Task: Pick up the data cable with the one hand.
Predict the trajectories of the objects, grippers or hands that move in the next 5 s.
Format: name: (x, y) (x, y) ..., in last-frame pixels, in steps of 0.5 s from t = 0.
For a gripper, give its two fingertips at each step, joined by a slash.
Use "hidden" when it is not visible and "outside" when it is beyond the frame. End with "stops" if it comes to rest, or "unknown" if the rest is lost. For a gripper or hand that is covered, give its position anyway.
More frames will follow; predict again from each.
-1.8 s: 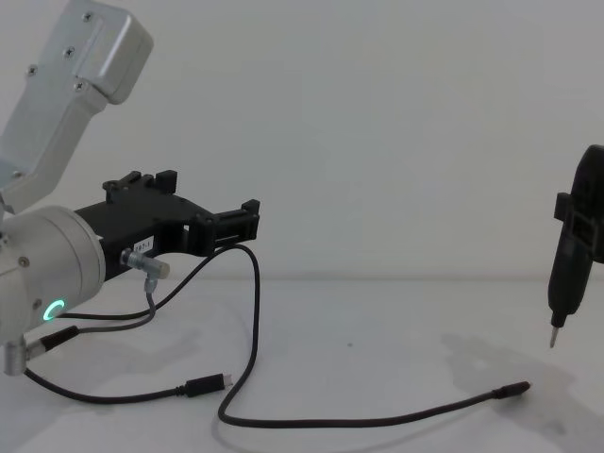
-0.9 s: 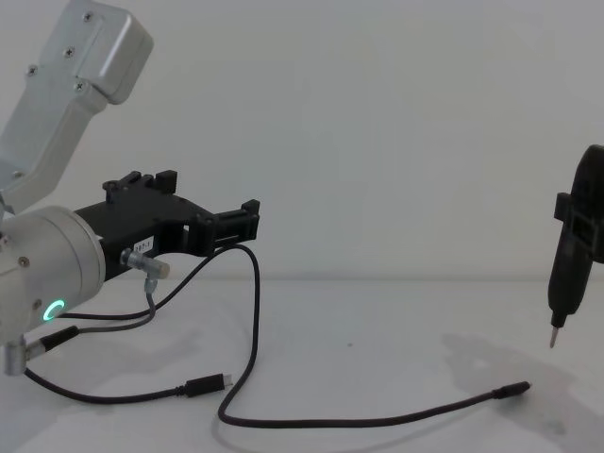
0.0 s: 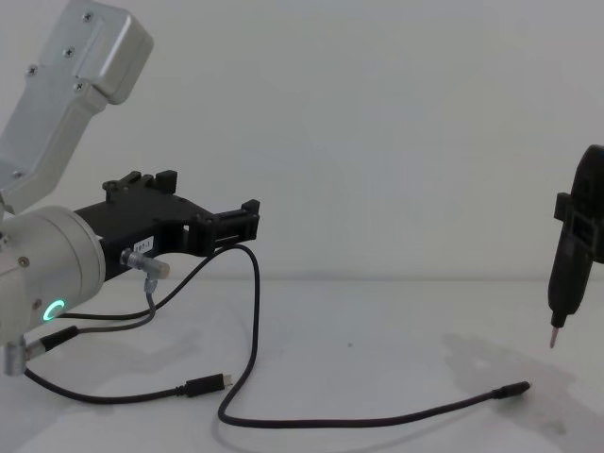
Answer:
left gripper: (253, 206)/(169, 177) (258, 206)/(177, 173) (267, 210)/(191, 169) (289, 232)/(230, 170) (321, 273)/(272, 199) (359, 327)/(317, 245) (396, 381)/(362, 292) (429, 418)/(392, 321) (445, 441)/(406, 343) (450, 450)/(409, 352) (452, 443)/(416, 361)

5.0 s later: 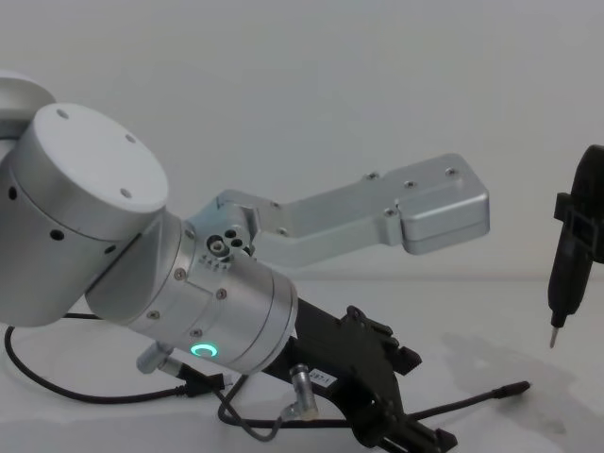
black data cable: (249, 363) (243, 360) (246, 355) (244, 345) (239, 326) (238, 309) (238, 299) stops
black test pen: (577, 241) (577, 241) (577, 239) (593, 204) (602, 189) (602, 174) (602, 146) (596, 139) (588, 145) (582, 153) (582, 157)
left gripper: (452, 443)/(416, 361) (443, 421)/(425, 380) (436, 407)/(427, 387) (426, 380)/(421, 369) (414, 326)/(409, 315) (408, 283)/(403, 273) (406, 261)/(401, 250) (407, 256)/(401, 245) stops
right gripper: (561, 206)/(576, 210) (561, 206)/(576, 210) (561, 204)/(576, 208) (584, 160)/(592, 170) outside outside outside outside outside (600, 79)/(602, 99) (600, 84)/(602, 104)

